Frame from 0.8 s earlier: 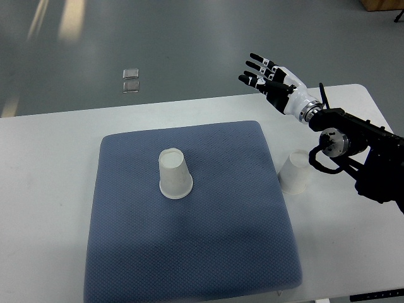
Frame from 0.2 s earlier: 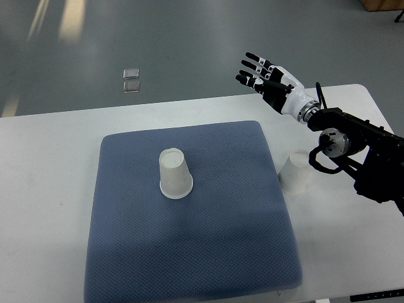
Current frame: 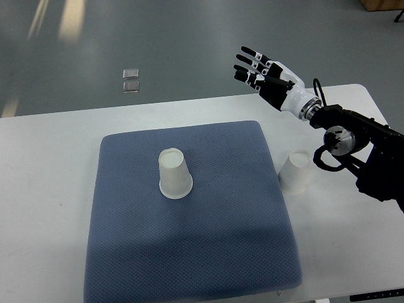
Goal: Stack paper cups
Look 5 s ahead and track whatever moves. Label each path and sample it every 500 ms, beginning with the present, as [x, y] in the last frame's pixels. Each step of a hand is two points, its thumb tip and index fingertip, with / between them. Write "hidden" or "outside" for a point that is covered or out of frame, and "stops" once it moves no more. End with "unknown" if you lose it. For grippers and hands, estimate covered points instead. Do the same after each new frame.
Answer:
white paper cup: [295, 172] [295, 172] [295, 172] [295, 172] [295, 172] [295, 172] [295, 172] [295, 172] [295, 172] [295, 172] [290, 158]
black and white robot hand: [236, 74]/[242, 48] [233, 76]/[237, 52] [232, 83]/[234, 57] [243, 80]/[245, 56] [264, 70]/[270, 47] [281, 112]/[269, 85] [297, 155]/[268, 123] [306, 180]/[267, 146] [306, 178]/[269, 147] [310, 179]/[274, 152] [303, 164]/[275, 143]

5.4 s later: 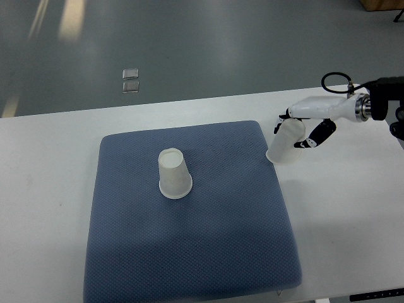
white paper cup: [285, 142] [218, 125] [175, 122] [170, 135] [168, 139] [166, 143] [165, 145] [167, 145] [174, 170] stops
black and white robot hand: [295, 146]/[275, 132] [229, 127]/[205, 113] [185, 122]/[159, 110] [178, 135]/[152, 124] [176, 140]/[150, 129] [173, 143]/[148, 132] [175, 147]/[148, 135] [182, 148]/[150, 136] [194, 149]/[145, 124] [237, 74]/[220, 25] [273, 77]/[291, 53]

